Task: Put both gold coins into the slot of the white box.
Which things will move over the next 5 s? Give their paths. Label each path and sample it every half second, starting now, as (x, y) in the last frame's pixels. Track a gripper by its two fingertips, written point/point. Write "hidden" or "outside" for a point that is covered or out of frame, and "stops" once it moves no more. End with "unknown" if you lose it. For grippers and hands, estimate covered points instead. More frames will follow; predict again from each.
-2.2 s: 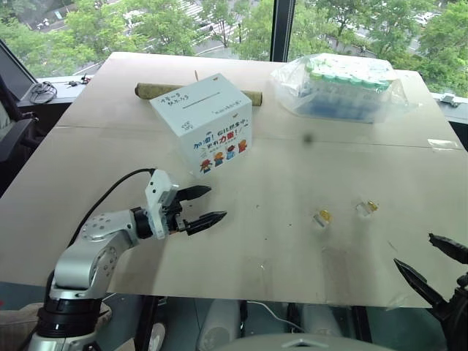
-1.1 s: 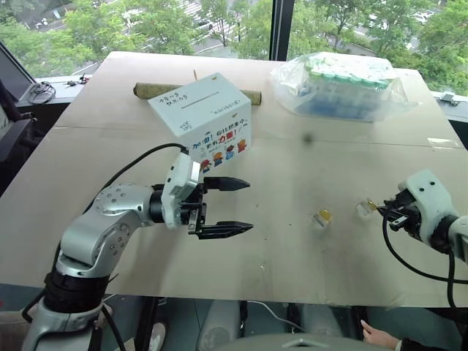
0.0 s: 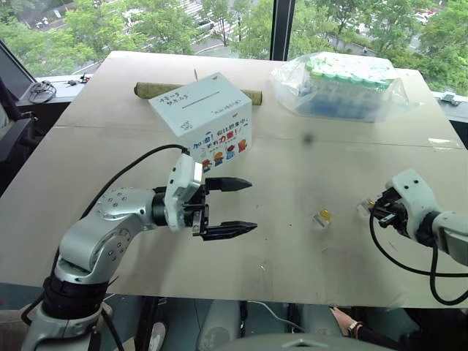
gold coin: (372, 206) (372, 206) (372, 206) (369, 189) (329, 163) (312, 148) (308, 147) (304, 149) (301, 151) (300, 152) (299, 154)
left gripper: (253, 185)/(258, 225) (252, 184)/(259, 224) (252, 182)/(259, 222) (260, 175)/(268, 207) (285, 150)/(290, 160) (297, 147)/(299, 152) (297, 151)/(300, 155) (296, 155)/(299, 159) (295, 159)/(299, 163) (294, 156)/(297, 161) (293, 153)/(296, 159)
right gripper: (377, 200)/(369, 209) (376, 197)/(368, 207) (374, 201)/(369, 205) (367, 184)/(364, 187) (328, 157)/(325, 162) (312, 143)/(308, 148) (308, 142)/(304, 147) (305, 144)/(300, 148) (302, 146)/(297, 150) (301, 147)/(296, 152) (300, 149)/(296, 154)

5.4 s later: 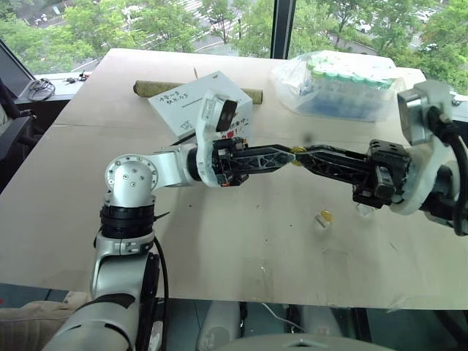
gold coin: (298, 156) (299, 156) (300, 156) (300, 156) (301, 156) (301, 156) (301, 154) (293, 138) (248, 82) (200, 74) (202, 92)
left gripper: (292, 151)/(295, 156) (293, 154)/(296, 160) (292, 157)/(295, 165) (294, 161)/(297, 169) (295, 160)/(298, 165) (296, 159)/(298, 161) (296, 157)/(298, 160) (286, 141)/(288, 144) (244, 86)/(246, 89) (197, 76)/(199, 78) (199, 91)/(201, 94)
right gripper: (299, 151)/(295, 156) (300, 151)/(295, 156) (300, 151)/(295, 156) (300, 151)/(296, 156) (301, 150)/(297, 155) (302, 150)/(298, 155) (303, 149)/(297, 156) (311, 146)/(300, 161) (330, 134)/(318, 156) (329, 111)/(303, 155) (328, 119)/(300, 161)

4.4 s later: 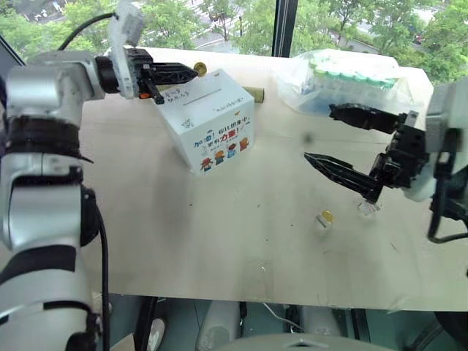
gold coin: (200, 69) (203, 90) (201, 96) hidden hidden hidden hidden hidden hidden hidden hidden
gold coin: (325, 216) (325, 216) (325, 216) (325, 216) (325, 216) (325, 216) (325, 216) (325, 216) (325, 215) (325, 214) (325, 205)
left gripper: (197, 72)/(198, 74) (200, 91)/(201, 93) (216, 112)/(217, 121) (263, 164)/(260, 187) (268, 185)/(269, 210) (265, 190)/(265, 216) (257, 196)/(256, 221) (255, 197)/(255, 221) (255, 196)/(255, 221) (254, 196)/(254, 221) (260, 191)/(260, 213)
right gripper: (329, 110)/(304, 154) (328, 118)/(301, 159) (329, 144)/(306, 178) (336, 200)/(322, 216) (334, 201)/(324, 210) (331, 205)/(322, 214) (326, 207)/(323, 211) (327, 205)/(320, 213) (326, 205)/(319, 213) (322, 208)/(320, 211) (323, 197)/(320, 202)

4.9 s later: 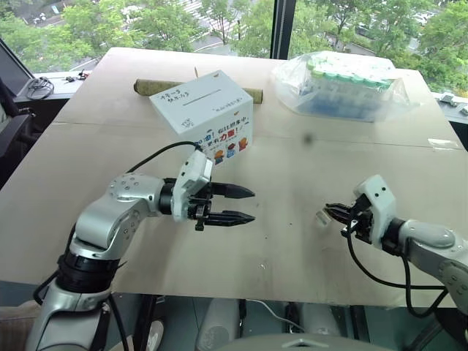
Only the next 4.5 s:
gold coin: (328, 212) (312, 175) (300, 174) (293, 175) (289, 169) (269, 140) (200, 82) (192, 85) (196, 92) (198, 91)
left gripper: (255, 195)/(255, 219) (277, 178)/(279, 189) (286, 172)/(287, 179) (289, 171)/(291, 175) (286, 166)/(288, 168) (265, 138)/(267, 141) (198, 81)/(199, 84) (190, 84)/(192, 86) (194, 92)/(196, 94) (196, 90)/(198, 92)
right gripper: (326, 205)/(323, 209) (312, 167)/(309, 172) (298, 164)/(295, 170) (290, 164)/(287, 170) (293, 160)/(288, 170) (309, 147)/(293, 176) (325, 134)/(302, 172) (324, 136)/(299, 177) (325, 122)/(298, 165) (331, 107)/(301, 147)

